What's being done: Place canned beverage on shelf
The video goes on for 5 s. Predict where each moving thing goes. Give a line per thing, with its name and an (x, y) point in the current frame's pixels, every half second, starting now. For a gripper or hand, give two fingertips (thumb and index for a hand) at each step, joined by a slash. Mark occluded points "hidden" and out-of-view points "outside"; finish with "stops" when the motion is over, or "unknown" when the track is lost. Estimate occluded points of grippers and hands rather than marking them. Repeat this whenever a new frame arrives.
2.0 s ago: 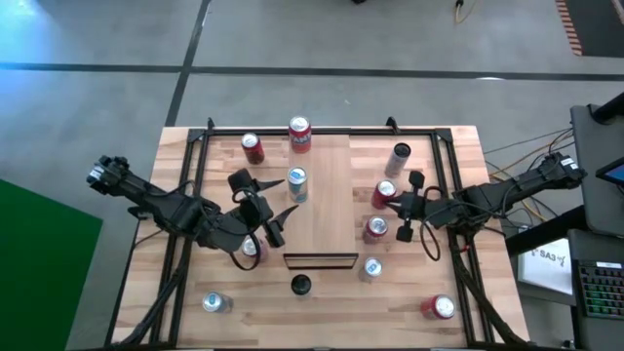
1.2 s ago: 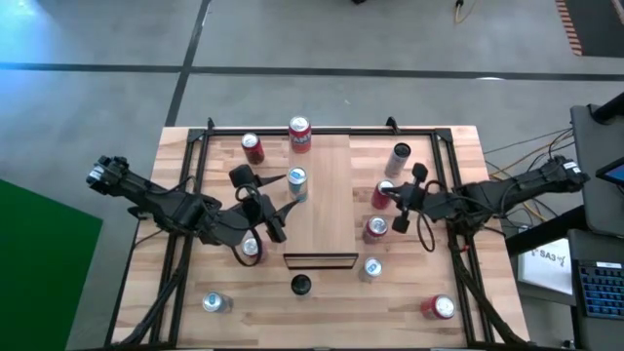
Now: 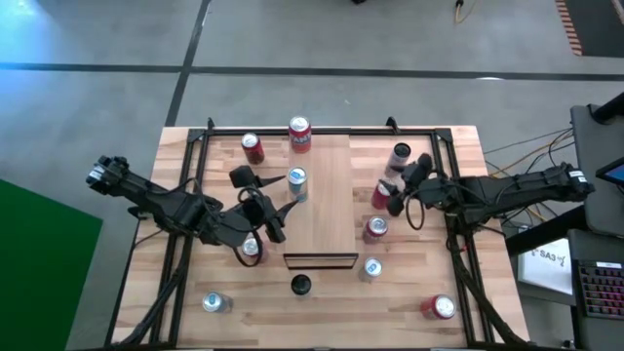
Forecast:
red soda can: (383, 195) (383, 195) (383, 195) (383, 195) (383, 195) (383, 195) (383, 195) (383, 195) (382, 194) (381, 187) (376, 178)
robot's left gripper: (285, 176)/(295, 197) (283, 175)/(294, 196) (280, 173)/(290, 194) (278, 175)/(288, 196) (268, 171)/(280, 191) stops
robot's right gripper: (379, 180)/(388, 168) (376, 187)/(386, 169) (373, 191)/(384, 174) (380, 197)/(390, 179) (384, 197)/(391, 178) (381, 196)/(389, 178) (381, 197)/(389, 179) (379, 199)/(387, 182) (380, 197)/(387, 182) (379, 189)/(386, 173) (373, 181)/(379, 164)

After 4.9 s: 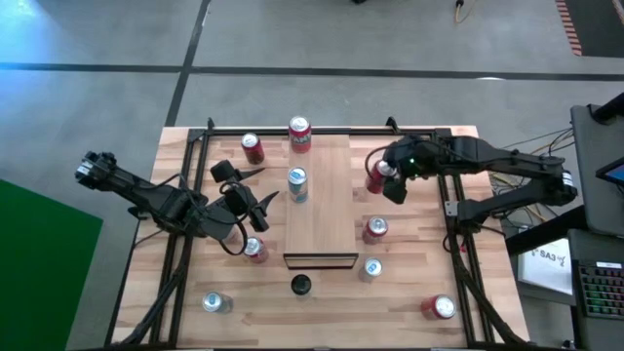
red soda can: (379, 176) (365, 185) (351, 192) (345, 203) (342, 208) stops
robot's right gripper: (378, 179)/(385, 162) (362, 187)/(366, 168) (350, 191)/(354, 173) (345, 202)/(352, 184) (340, 214)/(347, 195) (338, 210)/(344, 191) (336, 213)/(342, 191) (334, 214)/(340, 190) (332, 210)/(339, 186) (339, 199)/(343, 174) (355, 202)/(357, 178)

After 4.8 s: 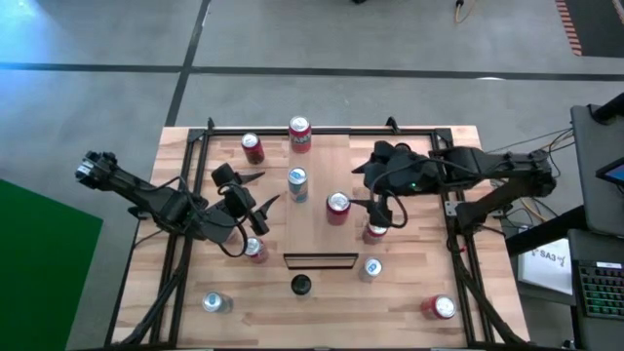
red soda can: (337, 208) (337, 208) (337, 208) (331, 210) (323, 214) (319, 216) (318, 216) (313, 220) (309, 227) (306, 230) (303, 230)
passerby's hand: outside outside outside outside (441, 45)/(444, 51) outside (228, 2)/(234, 5) outside outside outside outside
robot's right gripper: (351, 200)/(353, 174) (364, 200)/(365, 191) (356, 198)/(356, 198) (344, 205)/(344, 205) (335, 211)/(335, 210) (330, 212)/(330, 212) (331, 203)/(331, 203) (323, 210)/(323, 210) (319, 220)/(319, 219) (318, 223)/(318, 223) (320, 224)/(320, 224)

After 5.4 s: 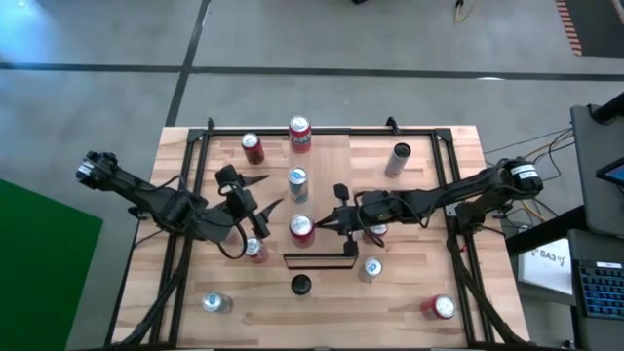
robot's left gripper: (269, 176)/(281, 196) (269, 176)/(281, 196) (275, 199)/(281, 221) (277, 245)/(277, 246) (286, 241)/(286, 241) (288, 236)/(288, 236) (287, 234)/(287, 234) (283, 233)/(283, 233) stops
robot's right gripper: (315, 226)/(315, 226) (311, 229)/(311, 229) (315, 226)/(315, 226) (314, 226)/(314, 226) (314, 226)/(314, 226) (314, 226)/(314, 226) (311, 227)/(311, 227) (314, 223)/(314, 223) (309, 218)/(309, 218) (310, 225)/(310, 225) (324, 214)/(324, 214)

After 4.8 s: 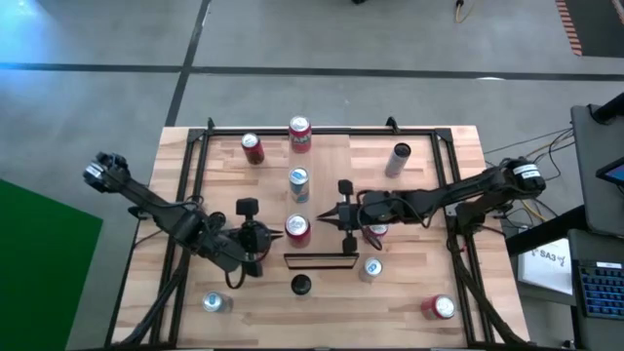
robot's left gripper: (282, 232)/(282, 232) (277, 225)/(277, 225) (275, 217)/(275, 217) (269, 198)/(269, 198) (269, 185)/(269, 185) (270, 168)/(270, 168) (270, 160)/(270, 160) stops
robot's right gripper: (317, 218)/(317, 218) (332, 210)/(332, 210) (345, 210)/(345, 210) (370, 198)/(370, 198) (390, 163)/(390, 163) (408, 140)/(408, 140) (401, 138)/(401, 138) (409, 146)/(409, 146) (408, 146)/(408, 146) (405, 147)/(409, 143) (397, 152)/(410, 143)

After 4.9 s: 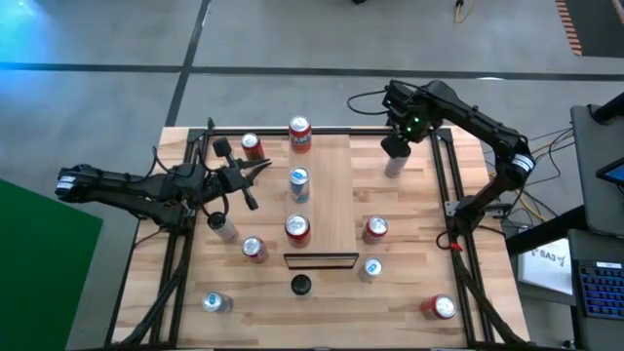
tall silver can with black top: (398, 160) (398, 160) (400, 159) (399, 159) (399, 159) (398, 159) (398, 159) (395, 143) (382, 134) (363, 157) (358, 175)
robot's left gripper: (270, 160)/(270, 160) (271, 161)/(271, 161) (271, 161)/(271, 161) (271, 161)/(271, 161) (271, 161)/(271, 161) (271, 162)/(271, 162) (271, 162)/(271, 162) (271, 159)/(271, 159) (277, 165)/(277, 166) (301, 175)/(305, 188) (329, 173)/(338, 198)
robot's right gripper: (399, 151)/(411, 142) (393, 158)/(408, 146) (398, 154)/(414, 141) (397, 155)/(412, 142) (395, 155)/(411, 142) (392, 162)/(407, 150) (395, 163)/(405, 155) (396, 149)/(407, 141) (388, 140)/(398, 131) (371, 166)/(377, 153) (365, 185)/(369, 171)

